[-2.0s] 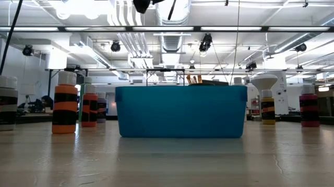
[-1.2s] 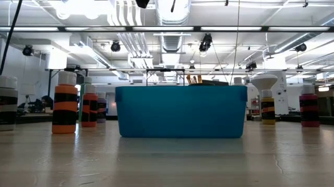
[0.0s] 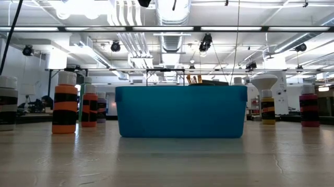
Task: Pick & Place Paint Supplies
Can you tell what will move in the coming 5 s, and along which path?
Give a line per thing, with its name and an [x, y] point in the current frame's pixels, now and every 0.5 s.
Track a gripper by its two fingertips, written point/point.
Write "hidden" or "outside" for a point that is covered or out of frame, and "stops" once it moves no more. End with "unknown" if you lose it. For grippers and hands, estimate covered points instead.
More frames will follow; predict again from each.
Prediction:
black-handled paintbrush: [175, 1] [203, 5] [204, 39] [202, 58] [198, 75] [198, 90] [198, 97] stops
robot's left gripper: outside outside [155, 2]/outside outside outside outside outside outside outside outside [98, 10]/[106, 7]
robot's right gripper: outside outside [201, 30]/[202, 30] [199, 41]/[199, 41] [193, 62]/[193, 62] [193, 75]/[193, 75] [192, 77]/[196, 78] [205, 35]/[208, 37] outside outside/[237, 0] [235, 8]/[235, 10]

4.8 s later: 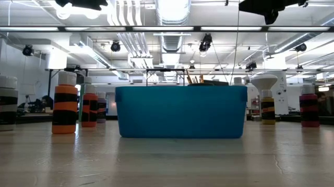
robot's left gripper: [102, 10]/[108, 6] [91, 31]/[100, 30] [93, 60]/[101, 58] [85, 65]/[91, 66] [82, 75]/[88, 77] [83, 80]/[90, 81] [82, 82]/[88, 83] [83, 82]/[89, 83] [85, 83]/[89, 83] [85, 83]/[89, 83] [82, 82]/[87, 83]
robot's right gripper: [237, 8]/[237, 10] [230, 9]/[230, 12] [224, 14]/[225, 16] [227, 21]/[228, 23] [227, 21]/[229, 24] [228, 23]/[230, 26] stops

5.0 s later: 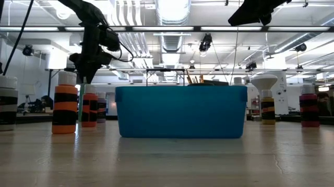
green paint bottle: [86, 101] [86, 100] [87, 99] [96, 90] [121, 70] [145, 49] [152, 66] [157, 85] [158, 93] [159, 98] [159, 98]
robot's left gripper: [82, 82]/[87, 83] [84, 83]/[88, 83] [85, 83]/[88, 83] [91, 73]/[94, 73] [115, 49]/[117, 46] [138, 31]/[139, 27] [147, 42]/[147, 38] [154, 58]/[153, 56] [157, 67]/[156, 66] [158, 75]/[157, 74] [158, 74]/[158, 71]
robot's right gripper: [228, 23]/[230, 26] [228, 24]/[229, 25] [228, 24]/[229, 25] [228, 25]/[230, 26] [229, 27]/[230, 28] [229, 29]/[230, 30] [228, 30]/[231, 31] [230, 35]/[231, 36] [233, 42]/[234, 43] [234, 48]/[236, 49] [234, 48]/[236, 49]

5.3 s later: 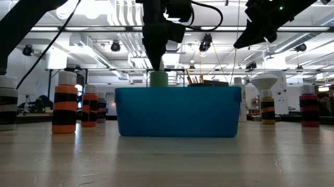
white paint bottle: [239, 100] [239, 100] [239, 100] [239, 100] [239, 100] [239, 100] [238, 100] [237, 100] [239, 100] [245, 92] [247, 70]
robot's left gripper: [155, 73]/[154, 70] [152, 58]/[152, 54] [149, 23]/[150, 16] [133, 6]/outside [130, 9]/[130, 2] [128, 15]/[128, 8] [127, 18]/[127, 12] [127, 18]/[127, 12] [127, 18]/[127, 12] [127, 18]/[127, 12] [126, 19]/[125, 14]
robot's right gripper: [234, 48]/[236, 49] [234, 48]/[236, 49] [231, 52]/[233, 53] [234, 68]/[237, 69] [235, 79]/[240, 79] [238, 85]/[242, 85] [238, 84]/[241, 84] [235, 84]/[239, 84] [235, 84]/[238, 84] [237, 75]/[240, 75] [244, 53]/[246, 54]

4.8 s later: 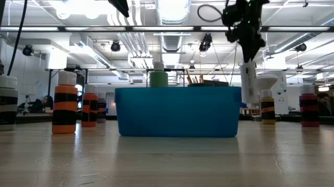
white paint bottle: [249, 81] [243, 55] [237, 46] [230, 42] [210, 57] [187, 75] [183, 91] [182, 96] [181, 97] stops
robot's left gripper: [127, 18]/[127, 13] [124, 20]/[124, 15] [123, 20]/[123, 15] [123, 20]/[123, 16] [123, 21]/[123, 16] [124, 20]/[122, 16] [124, 17]/[123, 12] [124, 16]/[123, 12] [124, 17]/[122, 12] [124, 17]/[122, 12] [106, 17]/[102, 8]
robot's right gripper: [246, 63]/[248, 64] [244, 34]/[245, 37] [249, 8]/[249, 13] [243, 6]/[242, 12] [206, 23]/[205, 28] [187, 46]/[186, 49] [187, 63]/[186, 65] [185, 67]/[185, 69] [184, 74]/[183, 77] [183, 66]/[183, 71] [197, 38]/[197, 44]

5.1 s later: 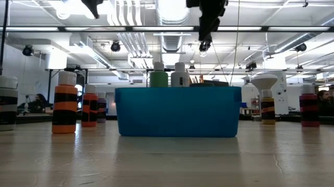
robot's left gripper: [96, 20]/[91, 10] [19, 4]/outside outside outside outside outside outside outside outside outside outside
robot's right gripper: [201, 35]/[200, 40] [207, 25]/[207, 28] [204, 27]/[204, 30] [203, 27]/[204, 29] [201, 25]/[202, 29] [201, 25]/[202, 29] [201, 26]/[201, 28] [200, 26]/[200, 28] [196, 24]/[196, 26] stops

